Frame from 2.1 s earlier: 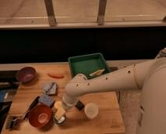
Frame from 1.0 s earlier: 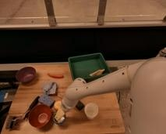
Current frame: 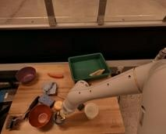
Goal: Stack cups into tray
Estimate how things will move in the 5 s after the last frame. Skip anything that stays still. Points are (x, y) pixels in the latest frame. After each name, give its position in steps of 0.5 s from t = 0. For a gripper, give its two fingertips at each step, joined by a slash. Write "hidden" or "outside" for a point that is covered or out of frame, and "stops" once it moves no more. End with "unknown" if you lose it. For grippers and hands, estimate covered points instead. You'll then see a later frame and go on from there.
metal cup: (59, 119) (66, 114) (73, 109) (80, 104) (84, 105) (85, 104) (91, 104) (91, 105) (92, 108) (93, 111) (93, 111)
robot's right gripper: (62, 115)/(63, 114) (60, 112)/(61, 111) (65, 104)/(66, 103) (82, 100)/(83, 100) (86, 101)/(87, 100) (88, 101)/(89, 100) (94, 100)/(95, 100) (93, 102)/(97, 100) (89, 105)/(102, 99) (88, 106)/(102, 100) (88, 107)/(102, 100)

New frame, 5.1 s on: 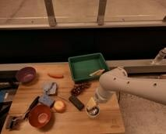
metal cup: (93, 111) (93, 110) (93, 110) (93, 109) (94, 107) (94, 102) (95, 92) (91, 79) (87, 65) (86, 61) (82, 58)
white plastic cup: (93, 111) (93, 111) (93, 111) (93, 110) (94, 108) (94, 103) (95, 93) (91, 80) (87, 66) (86, 62) (82, 60)
robot's right gripper: (88, 107)/(102, 101) (91, 109)/(105, 103) (92, 109)/(106, 104) (94, 109)/(104, 105) (96, 108)/(97, 107) (95, 105)/(97, 105) (98, 91)/(99, 90) (92, 71)/(94, 70) (89, 63)/(91, 62) (89, 61)/(90, 61) (81, 58)/(82, 57)

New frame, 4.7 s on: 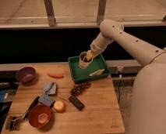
metal cup: (85, 59) (80, 58) (79, 59) (79, 59) (80, 59) (81, 60) (82, 60) (83, 62) (83, 65) (84, 67) (84, 67)
white plastic cup: (85, 60) (79, 59) (79, 60) (79, 61) (80, 61) (81, 62) (82, 62) (84, 63) (83, 67) (84, 68) (84, 68)
robot's right gripper: (86, 59)/(88, 59) (80, 58)/(81, 57) (80, 60)/(82, 59) (82, 60)/(83, 60) (83, 60)/(84, 60) (84, 61)/(85, 61) (84, 61)/(85, 61) (86, 63)/(88, 63) (85, 67)/(87, 66) (85, 69)/(88, 68) (81, 69)/(93, 67)

